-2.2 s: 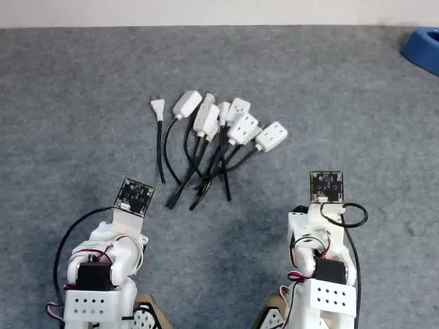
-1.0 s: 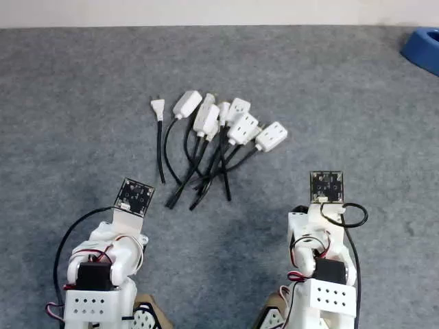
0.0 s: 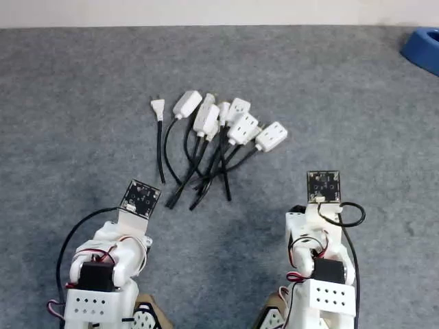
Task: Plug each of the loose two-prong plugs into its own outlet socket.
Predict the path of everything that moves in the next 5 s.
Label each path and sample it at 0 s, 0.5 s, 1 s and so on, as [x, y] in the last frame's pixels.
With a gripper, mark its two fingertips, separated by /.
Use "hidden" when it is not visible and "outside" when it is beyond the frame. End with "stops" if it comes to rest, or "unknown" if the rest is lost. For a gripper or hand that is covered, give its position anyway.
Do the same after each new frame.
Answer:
left gripper: [128, 228]/[132, 230] [126, 215]/[130, 216] [107, 193]/[112, 194] [71, 160]/[76, 160] [51, 172]/[56, 171] [48, 207]/[53, 206] [47, 214]/[52, 214] [47, 214]/[52, 214] [42, 205]/[47, 205] [45, 173]/[53, 173] [90, 148]/[103, 151]
right gripper: [308, 207]/[313, 207] [308, 207]/[313, 207] [309, 212]/[314, 212] [317, 201]/[321, 201] [302, 202]/[307, 201] [295, 206]/[300, 205] [294, 200]/[299, 199] [294, 192]/[299, 191] [292, 191]/[296, 190] [290, 193]/[295, 192] [294, 190]/[300, 189]

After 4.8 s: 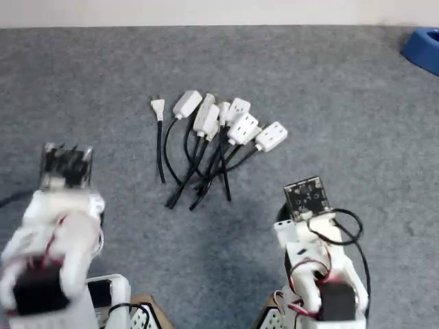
white outlet socket with black cord: [252, 149] [252, 149] [252, 149] [252, 149] [252, 149] [252, 149] [252, 149] [252, 149] [252, 149] [249, 153] [235, 171]
left gripper: [63, 145]/[75, 146] [130, 153]/[145, 160] [173, 158]/[190, 167] [182, 154]/[200, 172] [204, 144]/[226, 163] [208, 141]/[230, 159] [206, 139]/[228, 158] [221, 135]/[242, 153] [236, 131]/[255, 149] [247, 132]/[263, 149] [241, 154]/[253, 170]
right gripper: [292, 194]/[297, 193] [298, 184]/[303, 183] [301, 195]/[307, 195] [301, 206]/[306, 206] [310, 201]/[316, 201] [333, 196]/[338, 198] [358, 193]/[364, 196] [351, 206]/[356, 209] [344, 219]/[349, 221] [337, 231]/[342, 233] [331, 239]/[336, 241]

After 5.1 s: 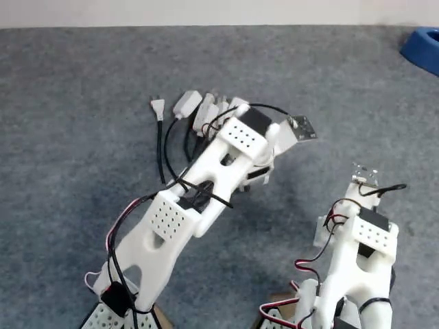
white outlet socket with black cord: [232, 175] [232, 240] hidden [208, 226] hidden hidden [213, 231] stops
left gripper: [240, 158]/[251, 175] [253, 227]/[258, 245] [229, 218]/[234, 237] [219, 216]/[224, 234] [224, 226]/[228, 244] [225, 222]/[230, 245] [224, 205]/[232, 235] [183, 168]/[200, 192] [117, 112]/[144, 123] [142, 109]/[173, 117] [149, 107]/[177, 115]
right gripper: [329, 241]/[335, 243] [334, 247]/[340, 249] [336, 249]/[341, 251] [362, 251]/[367, 254] [368, 250]/[372, 253] [364, 248]/[369, 252] [362, 247]/[367, 250] [347, 237]/[352, 239] [323, 222]/[329, 223] [322, 222]/[327, 223] [319, 224]/[325, 225]

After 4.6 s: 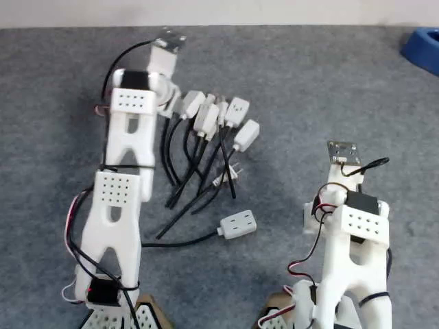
white two-prong plug with black cord: [165, 135] [164, 133] [163, 131] [162, 130] [162, 130] [162, 130] [162, 130] [156, 136] hidden hidden hidden
white outlet socket with black cord: [182, 123] [179, 120] [176, 117] [177, 118] [183, 123] [188, 123] stops
left gripper: [147, 108]/[178, 116] [149, 107]/[177, 115] [151, 106]/[176, 114] [142, 101]/[165, 109] [136, 101]/[161, 107] [152, 111]/[182, 119] [156, 115]/[187, 124] [159, 118]/[176, 124] [183, 135]/[190, 140] [220, 160]/[226, 166] [257, 186]/[262, 193]
right gripper: [322, 222]/[327, 223] [319, 225]/[324, 225] [316, 227]/[321, 227] [313, 229]/[319, 229] [311, 229]/[317, 229] [311, 231]/[316, 231] [310, 234]/[316, 234] [309, 233]/[315, 233] [323, 241]/[328, 242] [348, 254]/[352, 257] [372, 267]/[376, 271]

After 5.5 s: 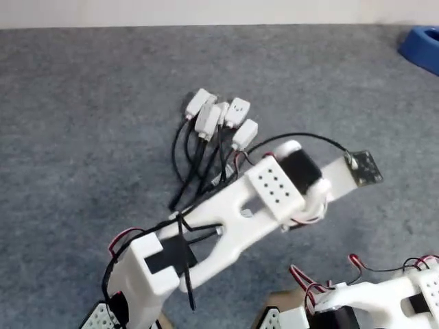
white two-prong plug with black cord: hidden [264, 260] [264, 267] [264, 267] [264, 267] [264, 267] [264, 267] [264, 267] [264, 267] [266, 261] [256, 252]
left gripper: [278, 214]/[283, 222] [274, 208]/[286, 229] [178, 154]/[200, 173] [116, 154]/[141, 170] [71, 158]/[97, 171] [75, 163]/[101, 177] [93, 161]/[117, 178] [98, 160]/[121, 178] [98, 160]/[121, 178] [98, 165]/[121, 182] [98, 169]/[121, 185]
right gripper: [396, 291]/[399, 296] [391, 282]/[394, 287] [332, 252]/[338, 254] [296, 264]/[299, 260] [280, 262]/[283, 251] [290, 253]/[293, 230] [292, 257]/[298, 232] [286, 265]/[293, 244] [282, 270]/[287, 253] [286, 261]/[289, 251] [279, 257]/[282, 250]

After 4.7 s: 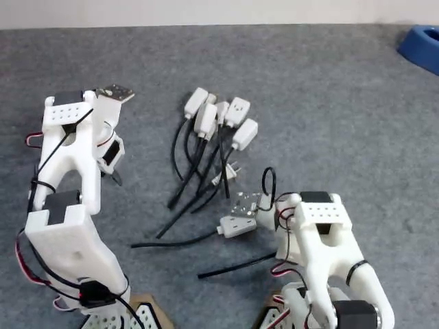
white outlet socket with black cord: [213, 231] [212, 230] [212, 226] [213, 222] [213, 218] stops
white two-prong plug with black cord: [268, 257] [248, 249] [257, 232] [266, 215] [275, 198] [280, 200] [284, 201] stops
right gripper: [287, 256]/[290, 248] [273, 258]/[277, 251] [273, 246]/[278, 240] [273, 233]/[280, 230] [273, 221]/[281, 219] [273, 217]/[283, 220] [273, 215]/[285, 220] [275, 219]/[291, 216] [286, 228]/[289, 210] [292, 235]/[281, 213] [289, 235]/[277, 219]

